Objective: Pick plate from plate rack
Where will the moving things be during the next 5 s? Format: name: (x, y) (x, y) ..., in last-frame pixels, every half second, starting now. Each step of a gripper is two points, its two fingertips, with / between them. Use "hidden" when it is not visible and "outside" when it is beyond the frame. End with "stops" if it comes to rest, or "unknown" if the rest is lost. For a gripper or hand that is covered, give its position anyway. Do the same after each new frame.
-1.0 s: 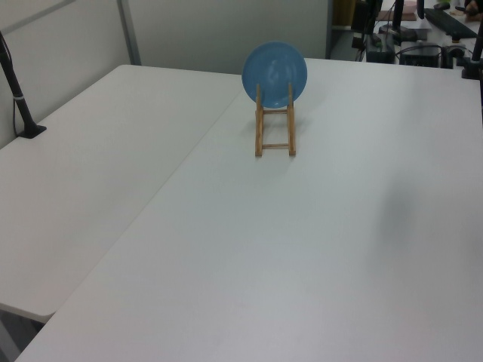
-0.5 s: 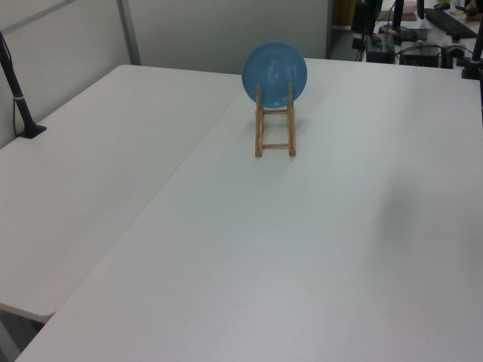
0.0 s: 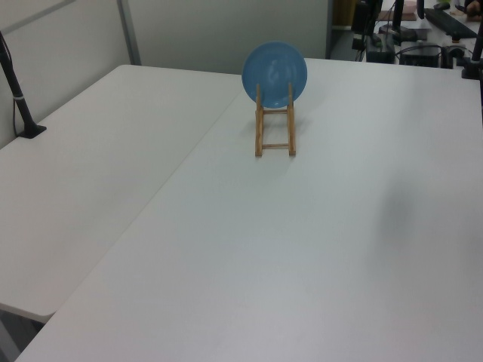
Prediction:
blue plate: (274, 75) (274, 75) (274, 75) (274, 75) (274, 75) (274, 75) (274, 75) (274, 73) (275, 64) (281, 53) (307, 54)
gripper: (367, 35)/(356, 48) (367, 35)/(356, 48) (364, 35)/(361, 49) (349, 15)/(343, 30) (321, 17)/(310, 31) (312, 30)/(300, 45) (306, 49)/(295, 61) (300, 55)/(296, 59) (298, 44)/(297, 45) (301, 30)/(300, 31) (329, 32)/(328, 33)

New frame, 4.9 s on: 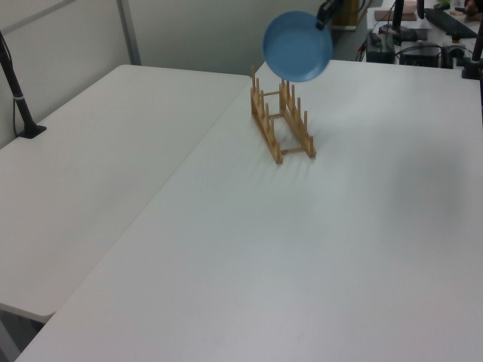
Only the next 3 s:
blue plate: (297, 47) (337, 76) (352, 140) (347, 174) (347, 185) stops
gripper: (319, 27)/(318, 28) (356, 57)/(355, 57) (359, 120)/(359, 120) (355, 149)/(354, 150) (357, 152)/(354, 156) (354, 101)/(341, 110) (389, 32)/(372, 38)

